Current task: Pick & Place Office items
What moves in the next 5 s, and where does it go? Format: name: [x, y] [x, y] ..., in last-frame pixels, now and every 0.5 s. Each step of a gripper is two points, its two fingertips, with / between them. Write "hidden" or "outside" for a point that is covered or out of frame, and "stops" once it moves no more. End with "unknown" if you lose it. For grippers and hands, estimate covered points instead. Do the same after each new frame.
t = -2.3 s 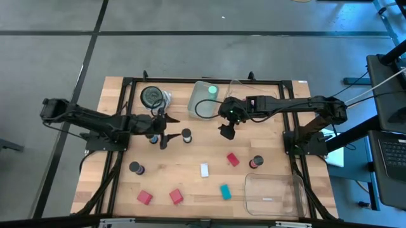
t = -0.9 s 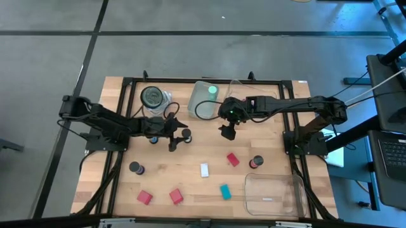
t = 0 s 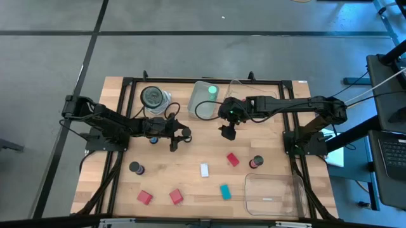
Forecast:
white bottle with black cap: [187, 135] [192, 124] [196, 97] [202, 92] stops
robot's left gripper: [189, 129]/[190, 137] [193, 116]/[195, 125] [197, 89]/[201, 96] [201, 85]/[206, 91] [200, 83]/[205, 89] [200, 84]/[206, 90] [201, 85]/[206, 90] [201, 84]/[207, 91] [201, 81]/[207, 89] [188, 114]/[191, 124] [153, 130]/[156, 140]

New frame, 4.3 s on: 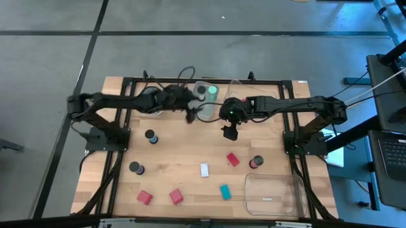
blue bottle with black cap: [152, 137] [152, 137] [152, 137] [152, 137] [152, 137] [152, 137] [152, 137] [152, 137] [159, 131] [180, 114] [193, 105]
robot's left gripper: [200, 100]/[203, 109] [164, 125]/[167, 135] [152, 131]/[154, 142] [149, 129]/[150, 140] [150, 127]/[151, 138] [150, 127]/[151, 138] [150, 128]/[151, 139] [150, 129]/[151, 138] [154, 127]/[156, 135] [174, 105]/[178, 113] [189, 96]/[193, 103]

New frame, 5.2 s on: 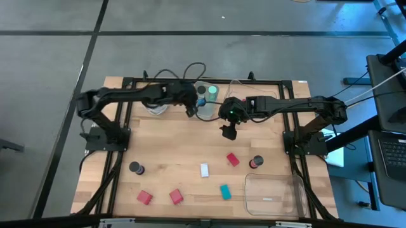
robot's left gripper: [192, 95]/[197, 102] [194, 97]/[197, 104] [192, 96]/[195, 103] [193, 98]/[196, 105] [192, 97]/[195, 105] [192, 94]/[195, 104] [189, 101]/[192, 111] [158, 131]/[163, 141] [140, 147]/[148, 155] [132, 156]/[140, 165] [131, 161]/[141, 169]

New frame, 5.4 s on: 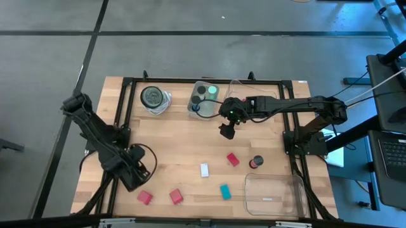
purple bottle with black cap: hidden hidden hidden [148, 158] [168, 127] [182, 117] [193, 113] [205, 109] [203, 109] hidden hidden
robot's left gripper: [131, 163]/[141, 170] [132, 163]/[141, 171] [133, 163]/[140, 170] [136, 156]/[143, 162] [160, 121]/[166, 128] [188, 98]/[193, 105] [199, 99]/[203, 106] [202, 102]/[205, 109] [200, 103]/[203, 110] [201, 102]/[204, 111] [202, 97]/[205, 106]
robot's right gripper: [219, 128]/[224, 116] [219, 128]/[224, 116] [219, 128]/[224, 116] [219, 127]/[224, 115] [219, 127]/[224, 115] [220, 123]/[226, 111] [221, 124]/[225, 111] [221, 118]/[228, 105] [221, 118]/[228, 106] [221, 118]/[227, 106] [226, 120]/[232, 107]

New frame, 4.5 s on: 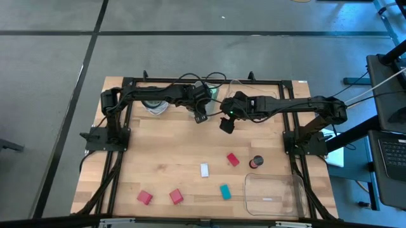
robot's left gripper: [201, 102]/[204, 111] [202, 97]/[205, 106] [191, 88]/[195, 97] [146, 90]/[153, 98] [123, 95]/[128, 101] [129, 104]/[133, 110] stops
robot's right gripper: [221, 118]/[227, 106] [226, 120]/[232, 107] [236, 113]/[244, 101] [238, 118]/[244, 105] [236, 124]/[243, 113] [236, 124]/[243, 112] [231, 131]/[239, 121] [225, 148]/[234, 140] [226, 158]/[237, 151] [227, 160]/[237, 153] [227, 161]/[237, 153]

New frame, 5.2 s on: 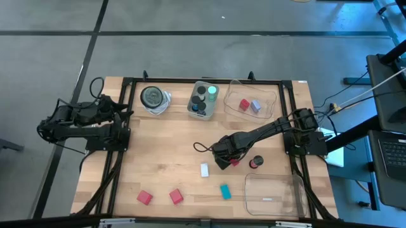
red eraser block: [233, 160] [231, 160] [230, 156] hidden hidden hidden hidden hidden hidden hidden [265, 191]
robot's right gripper: [227, 161]/[237, 153] [228, 160]/[232, 155] [222, 157]/[226, 151] [239, 157]/[242, 150] [252, 177]/[257, 170] [266, 190]/[272, 185] [264, 197]/[270, 192] [263, 191]/[269, 186] [260, 191]/[267, 185] [265, 197]/[274, 189] [240, 171]/[246, 161]

